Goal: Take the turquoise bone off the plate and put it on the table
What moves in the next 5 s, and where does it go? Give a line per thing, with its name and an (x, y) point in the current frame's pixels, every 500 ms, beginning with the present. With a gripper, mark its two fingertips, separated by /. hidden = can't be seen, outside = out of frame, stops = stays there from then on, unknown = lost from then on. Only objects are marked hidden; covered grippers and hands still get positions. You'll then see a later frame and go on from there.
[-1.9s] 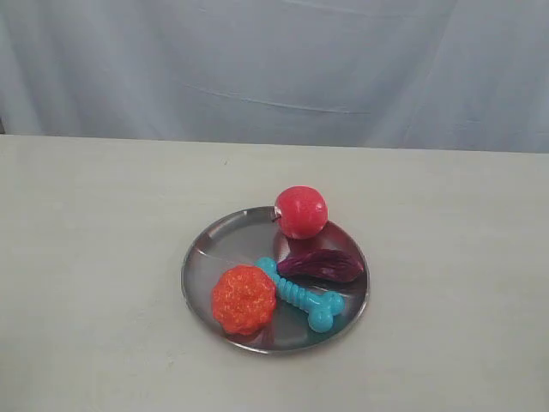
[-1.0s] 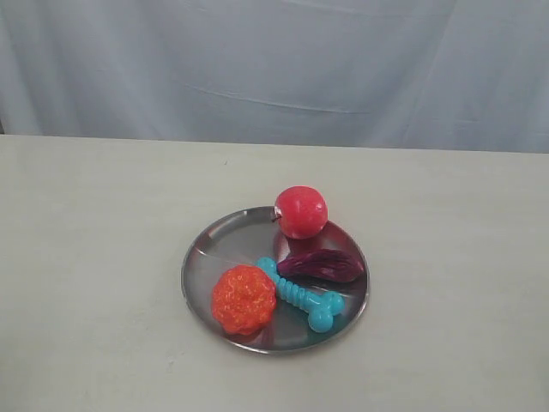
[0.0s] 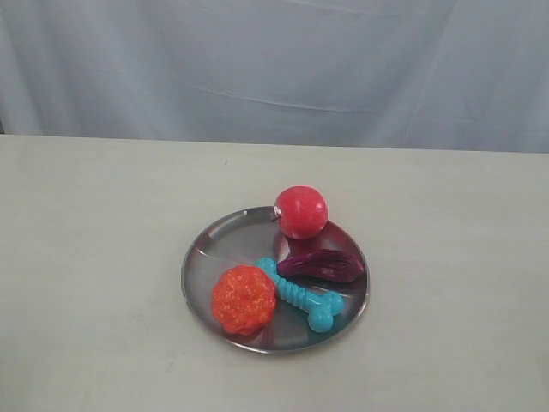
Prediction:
turquoise toy bone: (299, 294) (299, 294) (299, 294) (299, 294) (299, 294) (299, 294) (299, 294) (299, 294) (292, 279) (358, 261) (424, 244)
robot's right gripper: outside outside outside (513, 114)/(513, 114) (329, 252)/(329, 252) (299, 266)/(299, 266) (280, 287)/(301, 264) (287, 315)/(306, 291) (288, 293)/(302, 277) (391, 163)/(417, 152) (441, 236)/(466, 232)

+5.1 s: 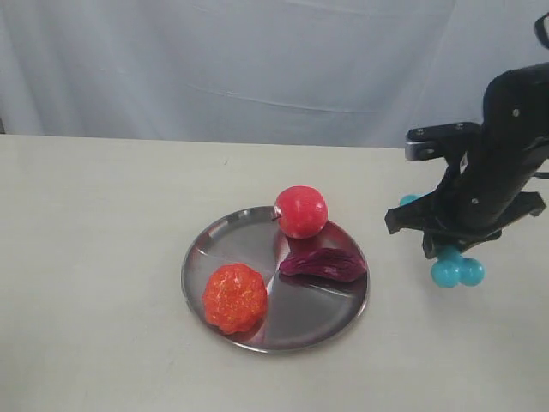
turquoise toy bone: (437, 240) (417, 274) (415, 277) (417, 282) stops
robot's right gripper: (430, 248)/(454, 245) (408, 282)/(430, 279) (407, 287)/(428, 283) (403, 276)/(442, 270) (494, 129)/(495, 129) outside outside outside outside outside outside

